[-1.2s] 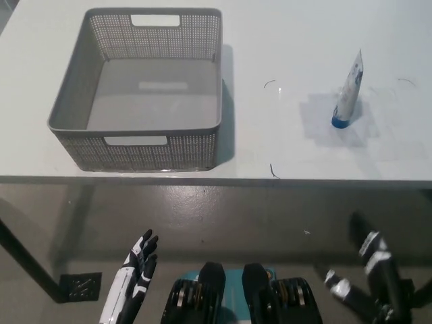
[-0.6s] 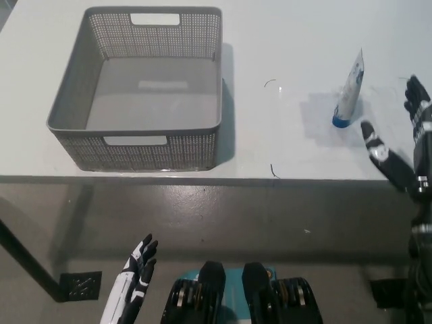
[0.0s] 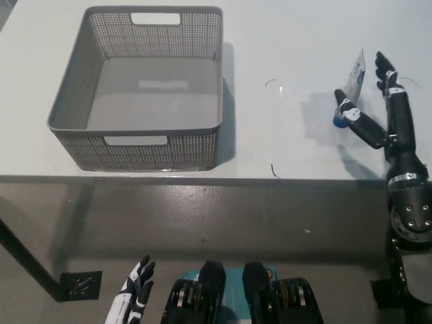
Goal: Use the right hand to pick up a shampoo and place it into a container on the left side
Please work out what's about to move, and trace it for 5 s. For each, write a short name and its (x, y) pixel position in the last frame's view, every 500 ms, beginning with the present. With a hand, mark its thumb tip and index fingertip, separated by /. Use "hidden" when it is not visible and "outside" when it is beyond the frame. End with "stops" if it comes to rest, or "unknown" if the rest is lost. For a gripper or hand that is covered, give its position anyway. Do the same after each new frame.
white shampoo tube with blue cap: (349, 92) (349, 92) (349, 92) (349, 92) (349, 92) (354, 94) (361, 85) (343, 31) (236, 11) (164, 36) (176, 79)
left robot hand: (151, 281)/(148, 256) (152, 283)/(149, 259) (151, 283)/(147, 258) (152, 282)/(148, 257) (153, 279)/(149, 254) (153, 275)/(150, 250) (153, 271)/(149, 246) (153, 271)/(149, 247) (154, 273)/(150, 249) (157, 273)/(155, 248) (159, 271)/(158, 247)
right robot hand: (337, 90)/(379, 52) (334, 95)/(365, 65) (342, 99)/(373, 70) (340, 93)/(370, 67) (330, 84)/(358, 61) (334, 82)/(349, 64) (347, 71)/(345, 57) (325, 21)/(326, 3) (211, 0)/(214, 0) (143, 18)/(136, 1) (140, 36)/(136, 16)

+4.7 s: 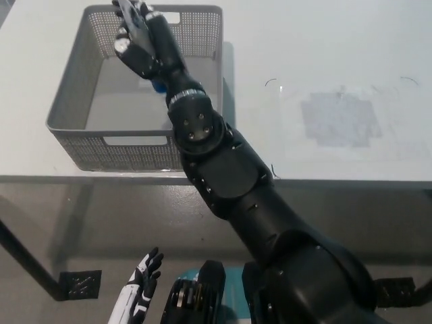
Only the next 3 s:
white shampoo tube with blue cap: (143, 46) (198, 101) (205, 109) stops
left robot hand: (159, 272)/(157, 248) (160, 270)/(158, 246) (161, 269)/(159, 245) (162, 269)/(160, 245) (160, 269)/(159, 244) (154, 266)/(153, 242) (147, 266)/(146, 242)
right robot hand: (124, 26)/(113, 2) (151, 43)/(151, 26) (128, 22)/(163, 4) (184, 4)/(236, 0) (284, 83)/(344, 23) (307, 243)/(352, 187) (301, 280)/(339, 228)

